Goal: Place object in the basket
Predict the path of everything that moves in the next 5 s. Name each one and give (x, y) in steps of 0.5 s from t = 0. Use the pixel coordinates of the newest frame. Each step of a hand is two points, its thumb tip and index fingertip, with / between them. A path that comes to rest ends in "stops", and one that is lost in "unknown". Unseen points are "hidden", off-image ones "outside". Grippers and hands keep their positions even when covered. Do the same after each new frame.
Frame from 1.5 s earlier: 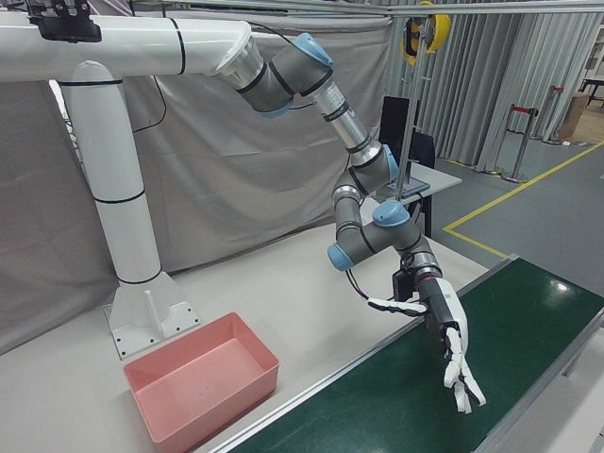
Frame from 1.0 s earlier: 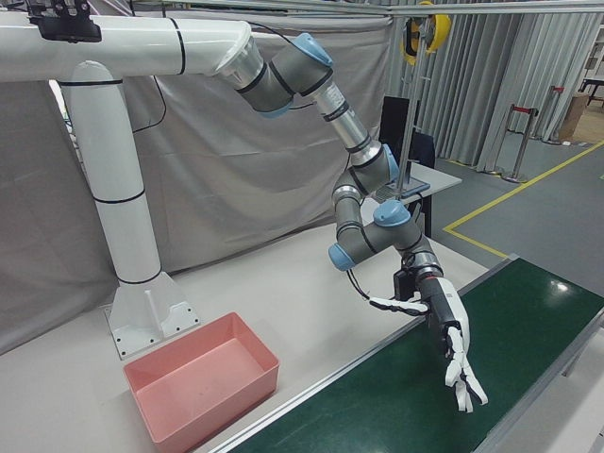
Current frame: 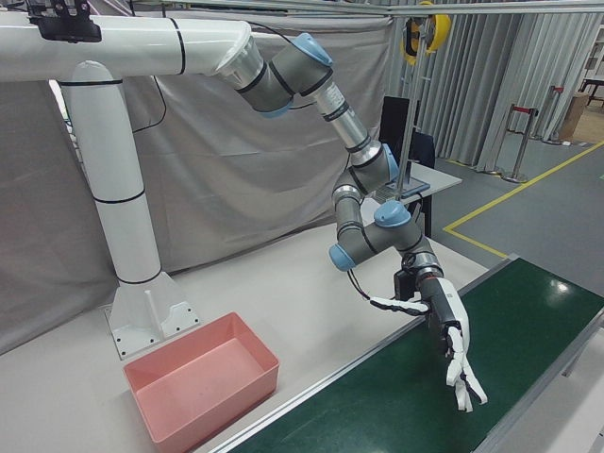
five-fingered robot hand: (371, 301)/(448, 384) (371, 301)/(448, 384) (370, 302)/(448, 385) (370, 302)/(447, 385) (370, 302)/(452, 397) (370, 302)/(456, 408) (370, 302)/(453, 389) (370, 302)/(452, 388) stops

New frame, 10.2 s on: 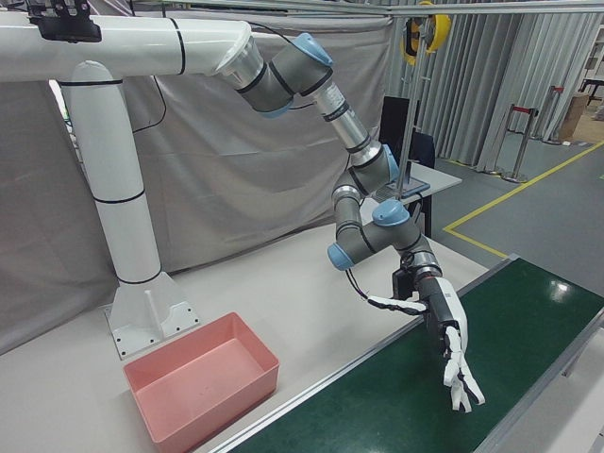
five-fingered robot hand: (368, 300)/(445, 385) (368, 300)/(445, 385) (368, 300)/(444, 385) (367, 300)/(444, 385) (367, 300)/(443, 385) (366, 299)/(443, 384) (366, 299)/(442, 384) (366, 299)/(442, 383) (366, 294)/(442, 376) (365, 288)/(441, 370) (362, 287)/(437, 369)

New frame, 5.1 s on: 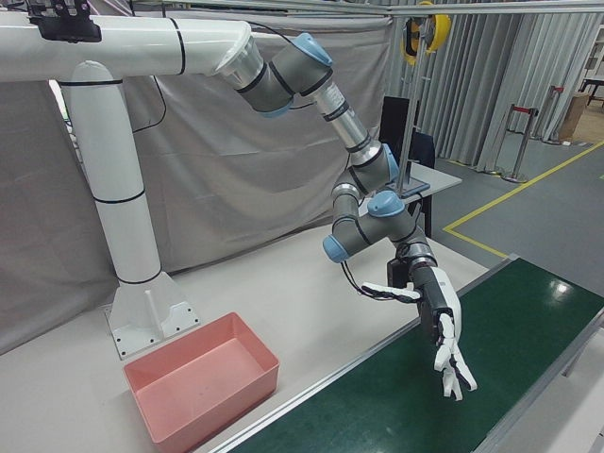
five-fingered robot hand: (361, 287)/(436, 369) (357, 291)/(428, 375) (354, 294)/(424, 379) stops

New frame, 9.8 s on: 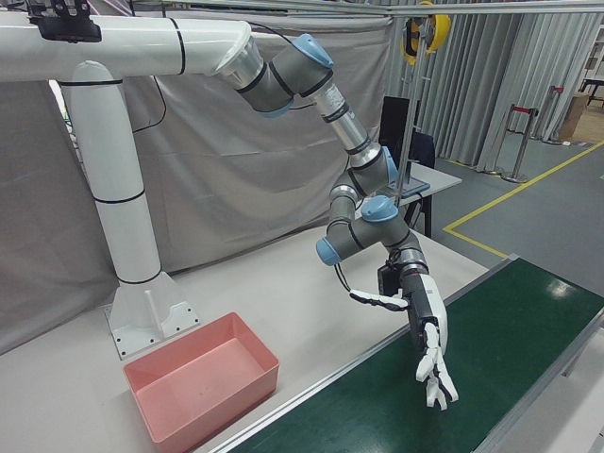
five-fingered robot hand: (349, 293)/(418, 379) (349, 293)/(418, 379) (349, 293)/(418, 380) (349, 293)/(419, 380) (349, 293)/(419, 380) (350, 294)/(420, 381) (352, 295)/(422, 383) (352, 298)/(423, 386) (351, 304)/(422, 395) (345, 309)/(418, 402) (339, 314)/(413, 409)

